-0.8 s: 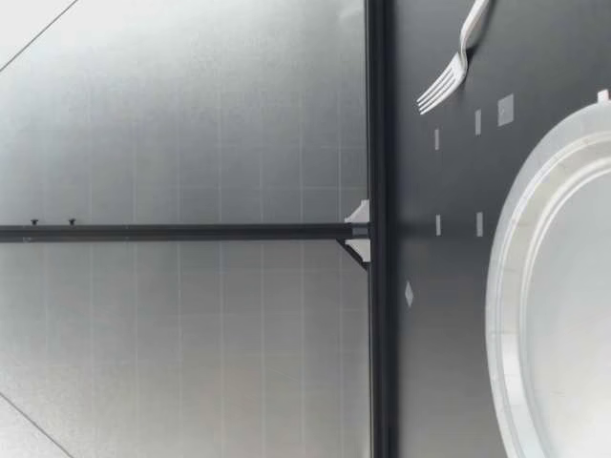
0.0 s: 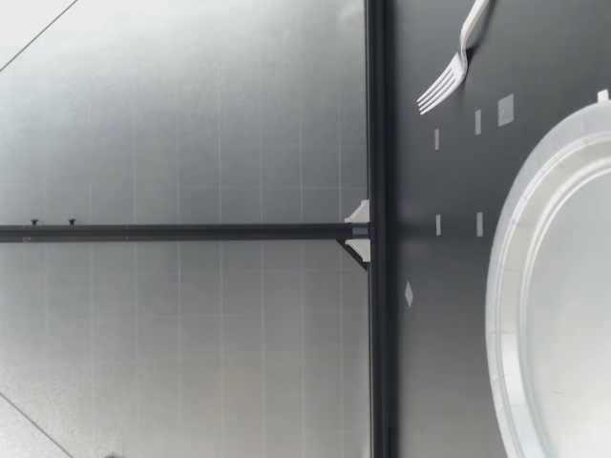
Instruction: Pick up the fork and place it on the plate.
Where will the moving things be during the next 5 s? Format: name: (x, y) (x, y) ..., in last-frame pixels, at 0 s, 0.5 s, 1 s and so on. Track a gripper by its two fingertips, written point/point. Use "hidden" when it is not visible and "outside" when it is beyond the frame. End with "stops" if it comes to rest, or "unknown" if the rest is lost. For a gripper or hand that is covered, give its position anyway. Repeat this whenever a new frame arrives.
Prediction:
white plastic fork: (462, 47) (462, 47) (462, 47) (462, 47) (462, 47) (462, 47) (448, 56) (155, 202) (26, 264) (0, 289) (0, 304)
right gripper: outside (397, 49)/(400, 37) (444, 21)/(439, 4) (464, 32)/(454, 9) (476, 47)/(470, 23) (486, 37)/(479, 23) (467, 43)/(463, 32) (150, 209)/(160, 202) outside outside outside
left gripper: outside outside outside outside outside outside outside outside (32, 362)/(76, 345) (38, 348)/(77, 335) (46, 330)/(78, 322)

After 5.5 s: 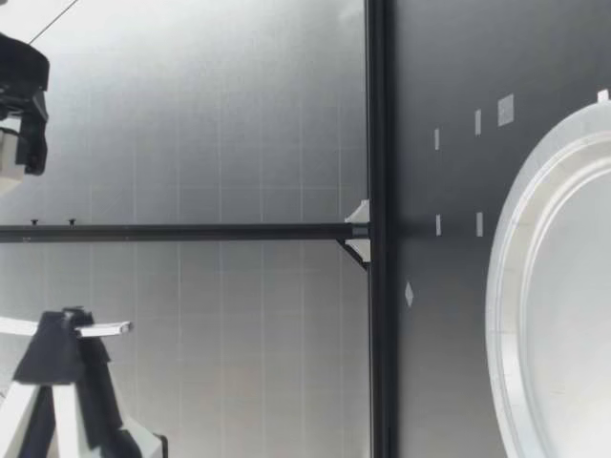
white plastic fork: (0, 319) (5, 322) (46, 297) (128, 336) (403, 419) hidden hidden hidden hidden hidden hidden
right gripper: (0, 317)/(0, 311) (0, 319)/(13, 313) (9, 271)/(59, 262) (120, 185)/(171, 179) (180, 128)/(224, 128) (189, 118)/(233, 118) (196, 122)/(240, 121) (202, 126)/(246, 123) (201, 126)/(245, 124) (141, 94)/(174, 93) (81, 63)/(102, 61)
left gripper: (54, 313)/(78, 309) (72, 321)/(95, 316) (123, 364)/(142, 356) outside outside outside outside outside outside outside outside

